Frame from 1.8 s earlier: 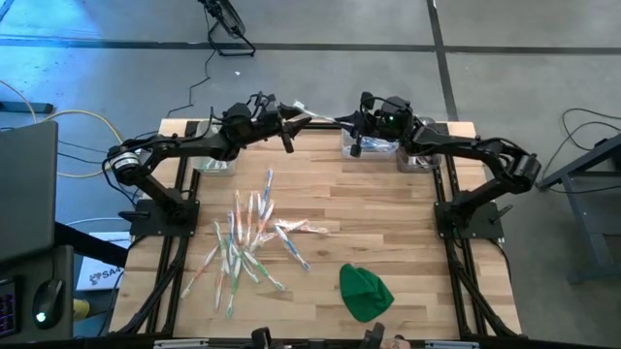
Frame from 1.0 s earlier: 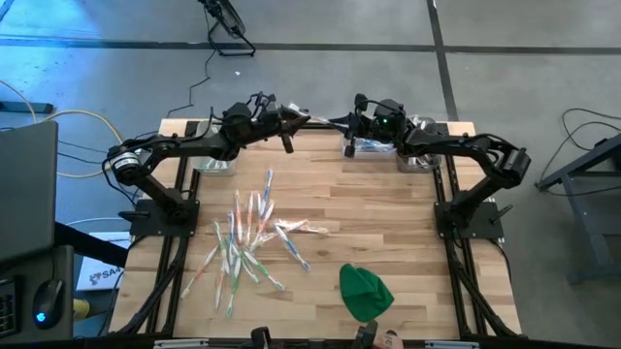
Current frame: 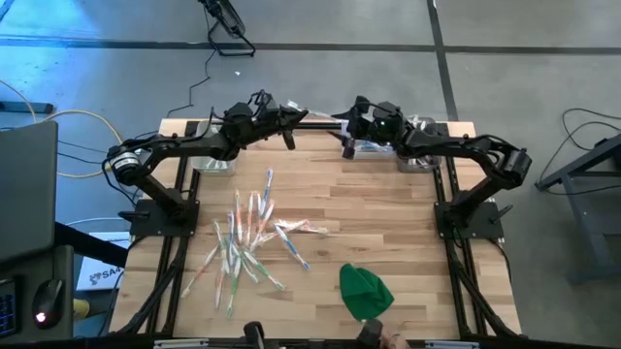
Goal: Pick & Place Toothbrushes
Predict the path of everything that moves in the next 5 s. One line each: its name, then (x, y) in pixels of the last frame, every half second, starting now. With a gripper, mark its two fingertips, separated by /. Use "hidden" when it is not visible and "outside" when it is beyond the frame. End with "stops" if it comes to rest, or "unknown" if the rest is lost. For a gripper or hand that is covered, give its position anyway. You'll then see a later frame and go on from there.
wrapped green toothbrush: (317, 113) (285, 111) (252, 113) (220, 131) (215, 139) (212, 146) (210, 150) stops
robot's left gripper: (307, 110)/(308, 111) (289, 96)/(290, 96) (257, 95)/(258, 96) (229, 110)/(229, 110) (210, 129)/(210, 129) (214, 140)/(215, 141) (207, 140)/(213, 142) (211, 134)/(221, 136) (222, 129)/(230, 133) (242, 144)/(242, 145) (253, 146)/(253, 146)
robot's right gripper: (328, 130)/(331, 117) (346, 121)/(354, 105) (352, 114)/(360, 101) (353, 116)/(361, 103) stops

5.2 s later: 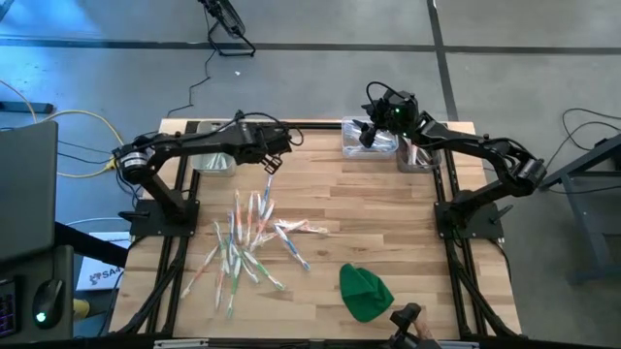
wrapped blue toothbrush: (266, 194) (266, 194) (266, 194) (266, 194) (266, 194) (266, 194) (266, 194) (267, 194) (267, 188) (270, 156) (284, 120)
robot's left gripper: (256, 148)/(256, 148) (269, 171)/(269, 171) (274, 165)/(274, 165) (273, 163)/(278, 166) (267, 165)/(276, 168) (264, 171)/(272, 174) (265, 176)/(273, 179) (270, 175)/(276, 177) (279, 174)/(280, 175) (286, 141)/(287, 141) (298, 102)/(299, 103)
robot's right gripper: (354, 120)/(362, 108) (354, 120)/(362, 107) (353, 120)/(362, 108) (353, 120)/(362, 108) (354, 120)/(362, 108) (354, 120)/(362, 108) (353, 120)/(362, 108) (353, 120)/(361, 108) (353, 120)/(361, 108) (354, 120)/(362, 107) (344, 131)/(348, 117)

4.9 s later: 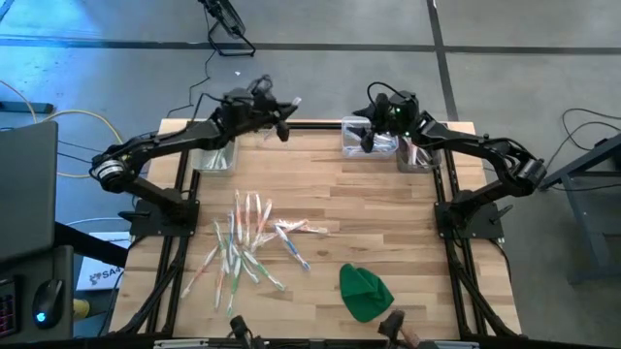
wrapped blue toothbrush: (280, 119) (296, 123) (307, 130) (314, 136) (316, 137) (317, 138) (318, 139) (318, 139) (322, 134) (336, 129) (367, 121)
robot's left gripper: (296, 105)/(297, 106) (309, 106)/(310, 107) (321, 122)/(321, 123) (327, 128)/(327, 129) (327, 129)/(327, 130) (327, 129)/(327, 130) (328, 131)/(328, 132) (328, 129)/(328, 137) (325, 117)/(326, 129) (315, 105)/(318, 116) (316, 106)/(318, 116)
robot's right gripper: (347, 127)/(353, 114) (328, 140)/(329, 124) (316, 147)/(318, 130) (314, 152)/(316, 134) (314, 155)/(315, 137) (313, 148)/(314, 140) (314, 144)/(314, 143) (314, 144)/(314, 143) (315, 140)/(315, 139) (326, 133)/(327, 132) (361, 123)/(361, 122)

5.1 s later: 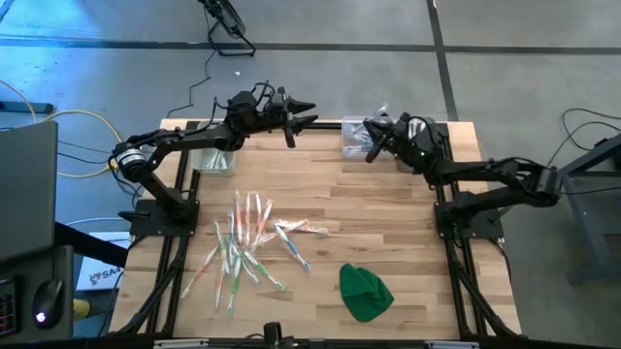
wrapped blue toothbrush: (372, 120) (370, 123) (365, 132) (364, 135) stops
robot's left gripper: (316, 106)/(318, 116) (316, 116)/(318, 125) (316, 116)/(319, 125) (316, 117)/(318, 126) (316, 117)/(318, 126) (316, 117)/(318, 126) (316, 120)/(318, 128) (312, 139)/(313, 149) (303, 172)/(302, 184) (303, 200)/(301, 212) (297, 214)/(294, 226)
robot's right gripper: (363, 122)/(364, 121) (366, 122)/(367, 122) (361, 128)/(362, 128) (360, 133)/(364, 132) (369, 124)/(378, 120) (384, 113)/(395, 110) (349, 138)/(355, 129) (346, 146)/(351, 137) (346, 148)/(351, 140) (340, 182)/(339, 173) (338, 199)/(338, 199)

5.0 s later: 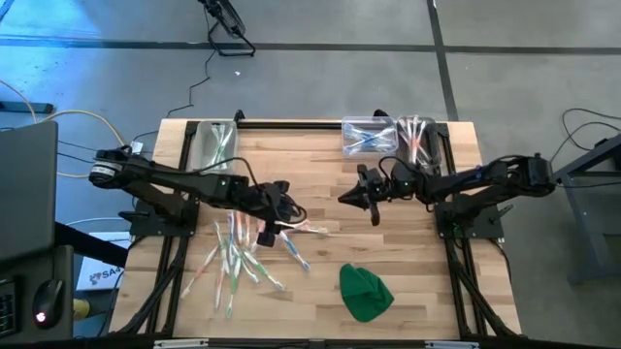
wrapped blue toothbrush: (292, 247) (292, 247) (292, 247) (292, 248) (293, 249) (294, 244) (299, 218) (311, 187) (341, 144) (349, 141) (349, 141)
robot's left gripper: (297, 214)/(294, 226) (296, 217)/(293, 229) (292, 239)/(288, 250) (291, 239)/(288, 250) (291, 240)/(288, 250) (289, 246)/(288, 247) (294, 234)/(293, 235) (304, 191)/(304, 192) (337, 146)/(337, 147) (343, 145)/(343, 146) (342, 146)/(342, 147)
robot's right gripper: (338, 201)/(338, 200) (339, 211)/(339, 210) (339, 212)/(339, 212) (339, 213)/(339, 212) (339, 213)/(339, 213) (339, 213)/(339, 213) (341, 218)/(341, 218) (361, 218)/(361, 218) (362, 181)/(362, 181) (360, 155)/(362, 151) (351, 142)/(355, 134)

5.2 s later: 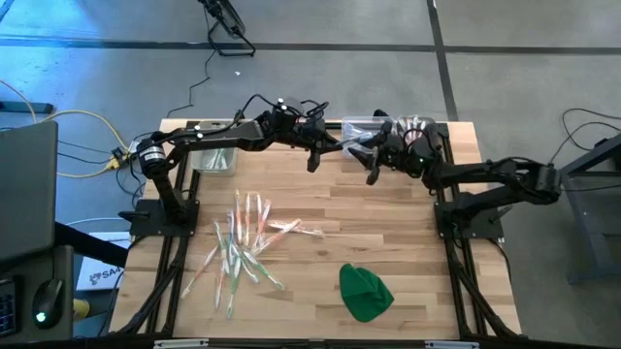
wrapped blue toothbrush: (348, 142) (350, 144) (350, 144) (350, 144) (351, 144) (350, 144) (356, 142) (367, 140) stops
robot's left gripper: (342, 146)/(342, 147) (344, 150)/(344, 151) (344, 150)/(344, 151) (344, 148)/(344, 151) (343, 147)/(343, 154) (343, 146)/(343, 155) (334, 146)/(334, 154) (326, 142)/(326, 150) (326, 145)/(326, 154) stops
robot's right gripper: (348, 148)/(351, 140) (350, 146)/(353, 136) (351, 142)/(351, 141) (351, 142)/(351, 141) (351, 142)/(351, 142) (351, 140)/(351, 139) (357, 136)/(357, 135) (375, 123)/(375, 123) (367, 125)/(367, 124) (369, 124)/(375, 122) (373, 125)/(383, 120)

